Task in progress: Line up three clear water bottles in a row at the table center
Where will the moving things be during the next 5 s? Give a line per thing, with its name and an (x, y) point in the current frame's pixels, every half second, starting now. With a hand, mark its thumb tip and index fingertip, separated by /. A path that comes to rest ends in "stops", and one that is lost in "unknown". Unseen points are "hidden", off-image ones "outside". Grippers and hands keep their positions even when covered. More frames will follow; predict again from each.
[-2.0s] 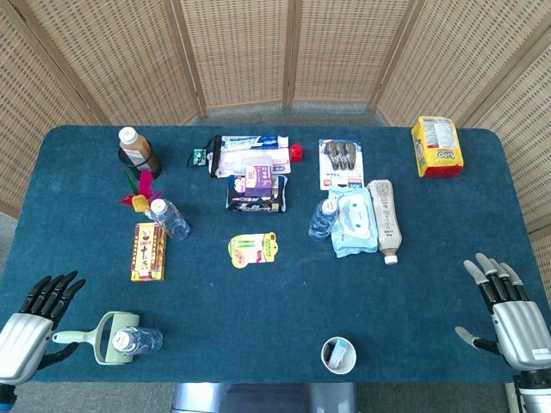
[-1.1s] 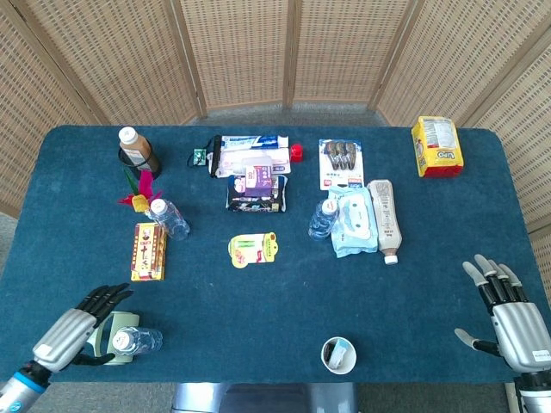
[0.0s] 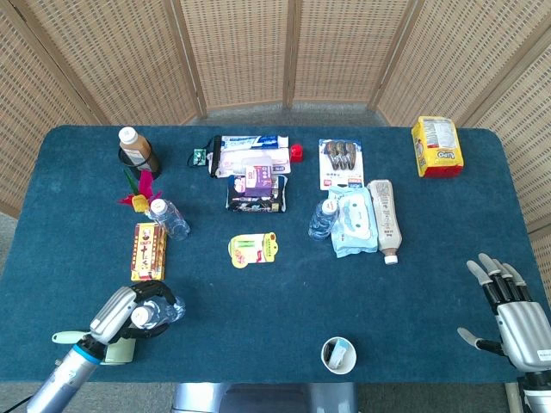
clear water bottle: (159, 312) (209, 294) (242, 287) (248, 290) stops
left robot hand: (168, 325)/(175, 302) (217, 308)/(226, 285) (251, 301)/(260, 280) (251, 308)/(267, 270) (234, 306)/(256, 249) (183, 300)/(204, 242) (114, 307)/(130, 246) (74, 318)/(83, 252) (72, 315)/(79, 250) (81, 318)/(92, 253) (83, 317)/(93, 252)
right robot hand: (458, 329)/(467, 262) (457, 328)/(467, 261) (458, 326)/(467, 259) (459, 325)/(468, 258) (460, 326)/(469, 258) (458, 326)/(466, 259) (450, 317)/(456, 250) (424, 292)/(427, 224) (379, 260)/(374, 196) (350, 245)/(341, 189) (333, 241)/(325, 195)

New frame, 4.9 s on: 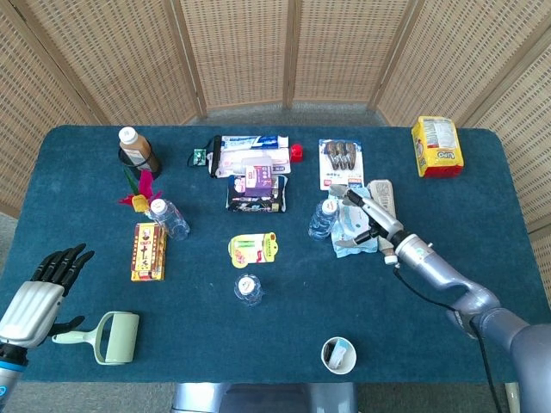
clear water bottle: (323, 219) (323, 224) (320, 232) (324, 268) (321, 285) (310, 294) (308, 289) (306, 288) (305, 293) (304, 297) (304, 298)
right robot hand: (337, 243)/(328, 193) (319, 235)/(313, 202) (319, 238)/(315, 214) (325, 277)/(316, 250) (322, 297)/(311, 271) (311, 307)/(300, 281) (308, 302)/(297, 276) (308, 300)/(291, 270) (311, 304)/(290, 267) (316, 312)/(292, 267) (339, 331)/(309, 274)

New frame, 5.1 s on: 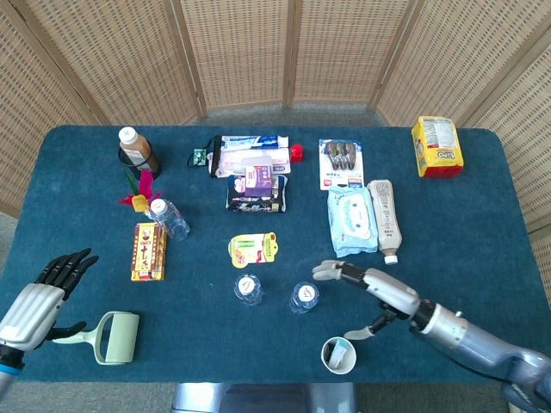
clear water bottle: (170, 219) (170, 219) (170, 219) (170, 219) (170, 219) (170, 219) (172, 219) (169, 218) (169, 221) (176, 240) (188, 268)
left robot hand: (85, 323)/(97, 256) (93, 303)/(104, 237) (98, 296)/(104, 231) (110, 286)/(108, 223) (143, 280)/(145, 217) (156, 266)/(152, 207) (168, 255)/(164, 196) (169, 236)/(166, 197) (168, 230)/(166, 203) (171, 250)/(177, 222) (183, 278)/(196, 253)
right robot hand: (344, 336)/(313, 276) (415, 299)/(406, 235) (459, 307)/(467, 244) (478, 311)/(494, 249) (476, 313)/(492, 250) (479, 313)/(495, 250) stops

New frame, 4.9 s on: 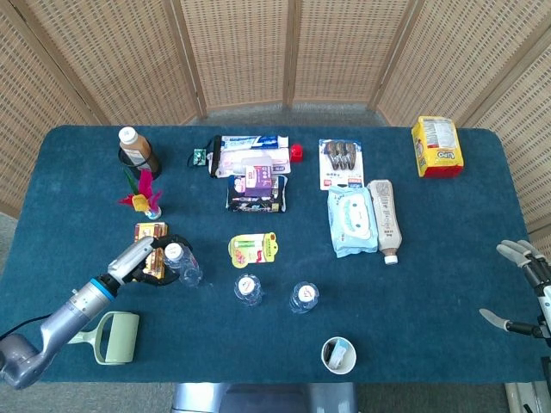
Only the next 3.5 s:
clear water bottle: (183, 265) (201, 278) stops
left robot hand: (178, 274)/(191, 250) (198, 288)/(210, 264) (202, 292)/(215, 269) (202, 295)/(216, 269) (197, 294)/(214, 258) (183, 290)/(199, 245) (142, 290)/(155, 231) (83, 300)/(87, 234)
right robot hand: (480, 310)/(497, 247) (482, 309)/(501, 246) (483, 308)/(501, 245) (481, 308)/(499, 245) (481, 307)/(499, 245) (480, 307)/(498, 245) (484, 305)/(503, 243) (491, 302)/(512, 243)

